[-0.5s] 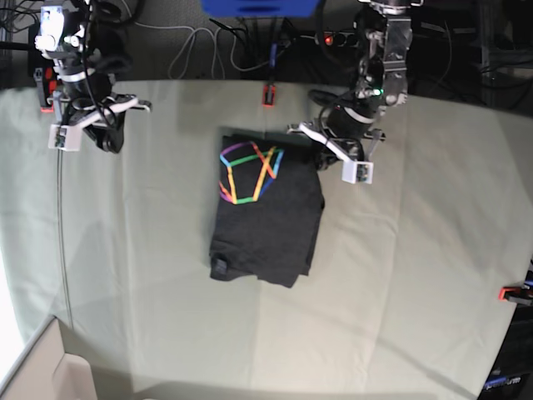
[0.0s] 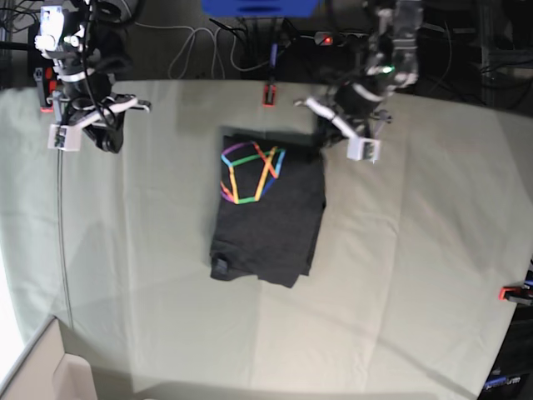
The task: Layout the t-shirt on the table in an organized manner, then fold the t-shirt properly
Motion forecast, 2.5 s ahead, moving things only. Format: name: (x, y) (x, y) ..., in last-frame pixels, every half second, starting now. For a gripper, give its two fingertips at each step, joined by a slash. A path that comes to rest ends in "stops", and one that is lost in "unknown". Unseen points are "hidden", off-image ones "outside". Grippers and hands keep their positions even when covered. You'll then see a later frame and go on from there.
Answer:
robot's left gripper: (322, 142)/(322, 142) (382, 104)/(382, 104) (389, 33)/(388, 33) (367, 33)/(367, 33) (351, 33)/(351, 33) (351, 40)/(351, 40)
robot's right gripper: (180, 132)/(173, 136) (168, 102)/(163, 104) (169, 48)/(167, 49) (197, 22)/(196, 22) (205, 18)/(204, 17) (165, 19)/(164, 19)

